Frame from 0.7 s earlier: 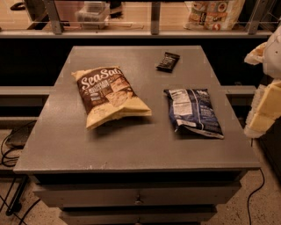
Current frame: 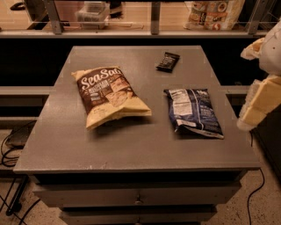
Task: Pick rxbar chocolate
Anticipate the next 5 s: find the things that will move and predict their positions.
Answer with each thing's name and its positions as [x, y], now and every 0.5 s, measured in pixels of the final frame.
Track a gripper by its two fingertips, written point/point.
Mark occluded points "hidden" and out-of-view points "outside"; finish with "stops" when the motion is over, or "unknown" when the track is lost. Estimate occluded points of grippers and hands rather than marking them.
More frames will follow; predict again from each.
robot gripper: [242, 126]/[243, 55] [231, 110]/[237, 46] [219, 94]/[231, 38] [202, 86]/[218, 35] [186, 78]/[205, 32] [174, 72]/[195, 31] [171, 70]/[193, 34] [166, 69]/[189, 38] [158, 68]/[182, 42] [154, 69]/[177, 47] [156, 70]/[174, 53]

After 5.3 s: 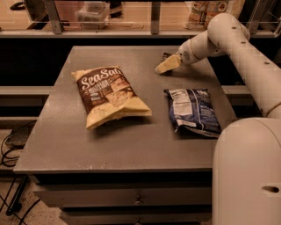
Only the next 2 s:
black RXBAR chocolate bar: [166, 64] [166, 63] [166, 63] [166, 58] [167, 45]
robot gripper: [158, 71]/[171, 58] [159, 69]/[165, 62] [160, 68]/[163, 63] [161, 63]/[163, 59] [162, 51]/[164, 47]

